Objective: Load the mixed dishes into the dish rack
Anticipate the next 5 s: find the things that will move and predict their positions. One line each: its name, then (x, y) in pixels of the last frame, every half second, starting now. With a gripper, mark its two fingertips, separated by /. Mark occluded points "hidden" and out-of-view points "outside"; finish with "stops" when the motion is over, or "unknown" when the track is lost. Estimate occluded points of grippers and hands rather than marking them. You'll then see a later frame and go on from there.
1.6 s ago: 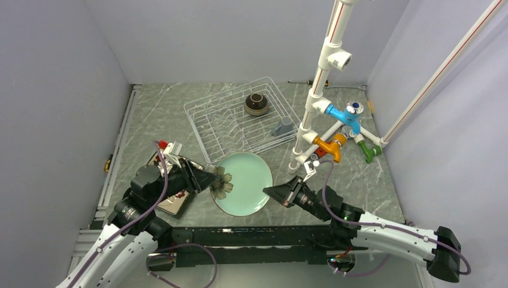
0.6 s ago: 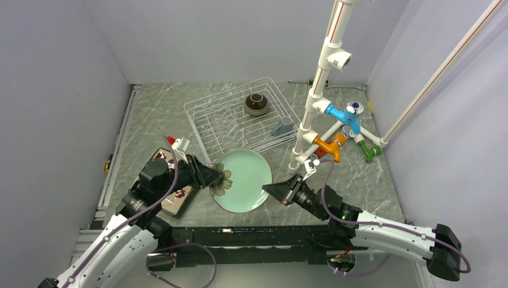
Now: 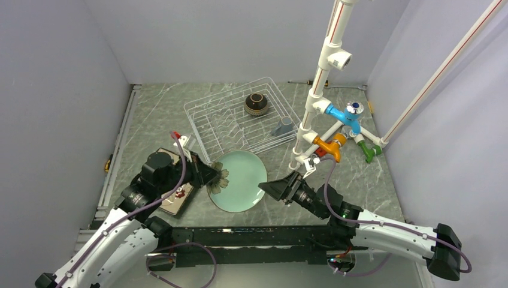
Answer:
round mint green plate: (237, 181) (225, 139) (212, 101) (206, 93) (208, 95) (215, 101) stops
robot's left gripper: (219, 171)/(219, 171) (209, 138)/(209, 138) (203, 90)/(203, 90) (198, 82)/(198, 82) (202, 82)/(202, 82) (212, 91)/(212, 91) (213, 92)/(213, 93) (206, 75)/(216, 88) (180, 54)/(204, 67) (170, 151)/(192, 150) (168, 171)/(189, 166)
robot's right gripper: (260, 184)/(266, 185) (259, 193)/(268, 195) (259, 195)/(271, 198) (254, 195)/(268, 199) (252, 197)/(267, 201) (252, 196)/(266, 201) (251, 196)/(266, 201) (251, 195)/(265, 200) (250, 196)/(265, 199) (241, 199)/(256, 199) (224, 199)/(238, 203)

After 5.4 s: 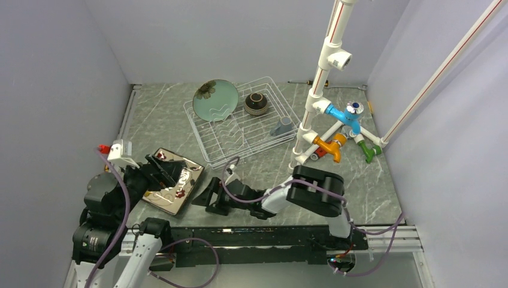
robot's right gripper: (193, 202)/(206, 209) (178, 200)/(188, 206) (177, 205)/(182, 208) (176, 206)/(179, 208) (177, 206)/(179, 207) (183, 206)/(185, 207) (183, 210)/(190, 212) (184, 212)/(187, 213) (184, 210)/(185, 211) stops

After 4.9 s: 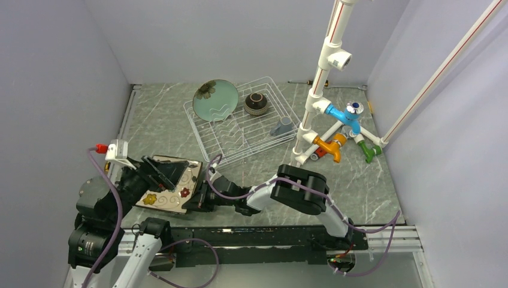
robot's left gripper: (170, 161)/(187, 161) (162, 159)/(179, 161) (160, 160)/(176, 163) (156, 162)/(172, 164) (153, 162)/(170, 164) (156, 163)/(173, 163) stops
robot's right gripper: (183, 208)/(183, 208) (183, 209)/(183, 209) (183, 209)/(184, 209) (185, 210)/(186, 210) (192, 211)/(192, 211) (192, 205)/(197, 207) (187, 202)/(195, 206) (186, 201)/(195, 206) (186, 201)/(192, 205) stops

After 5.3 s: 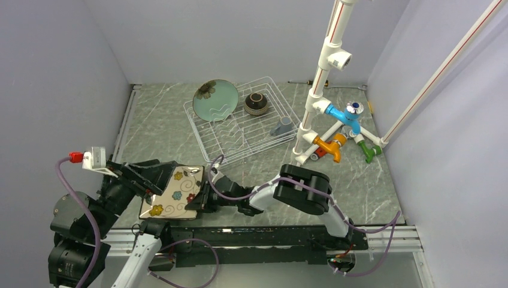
square cream floral plate: (172, 192) (167, 188) (169, 180) (195, 161) (208, 164) (211, 171) (212, 176) (215, 180) (217, 181) (217, 179) (212, 172)
robot's left gripper: (158, 160)/(175, 160) (146, 159)/(163, 163) (140, 160)/(157, 167) (157, 158)/(174, 161) (166, 164)/(187, 161) (168, 173)/(189, 170) (192, 171)/(199, 171) (200, 170)/(203, 171) (202, 172)/(207, 175) (202, 173)/(203, 174) (201, 166)/(202, 168)
robot's right gripper: (185, 208)/(187, 209) (182, 205)/(184, 205) (184, 196)/(186, 197) (204, 174)/(206, 174) (227, 179)/(229, 179) (233, 187)/(234, 186) (236, 190)/(237, 189) (241, 193)/(241, 192) (243, 194)/(243, 193) (245, 191)/(245, 189) (247, 185)/(250, 176)

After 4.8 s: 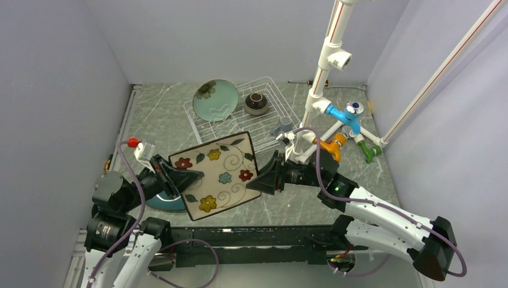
square cream floral plate: (214, 176) (208, 165) (209, 138) (213, 110) (214, 92) (217, 96) (220, 102) (222, 108) (224, 113) (226, 118) (224, 119)
robot's left gripper: (200, 169)/(201, 171) (195, 160)/(197, 161) (192, 138)/(195, 140) (199, 104)/(202, 106) (200, 87)/(201, 88) (205, 93)/(206, 95) (208, 99)/(209, 100) (211, 104)/(212, 105) (213, 106)/(214, 108) (215, 114)/(217, 116) (214, 116)/(216, 118)
robot's right gripper: (246, 185)/(248, 180) (247, 183)/(257, 172) (248, 185)/(261, 174) (250, 186)/(262, 175) (249, 185)/(262, 175) (248, 185)/(261, 176) (249, 185)/(262, 175) (250, 184)/(263, 175) (251, 185)/(264, 176) stops

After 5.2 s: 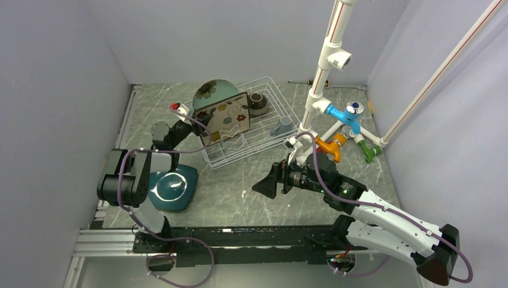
square dark teal plate: (170, 187) (170, 187) (170, 187) (170, 187) (170, 187) (170, 187) (170, 187) (170, 187) (177, 190) (180, 194) (180, 193)
robot's left gripper: (208, 110)/(213, 114) (198, 101)/(214, 112) (183, 89)/(205, 100) (150, 92)/(178, 99) (152, 108)/(180, 116) (156, 110)/(184, 119) (154, 111)/(183, 119) (155, 111)/(184, 119) (156, 111)/(184, 119) (150, 112)/(179, 119) (150, 112)/(179, 119)
robot's right gripper: (253, 187)/(266, 178) (253, 187)/(266, 178) (252, 187)/(266, 178) (221, 203)/(238, 195) (201, 198)/(219, 204) (184, 193)/(195, 200) (183, 193)/(190, 199) (186, 195)/(187, 197) (196, 198)/(197, 199) (196, 201)/(196, 202) (195, 195)/(196, 195)

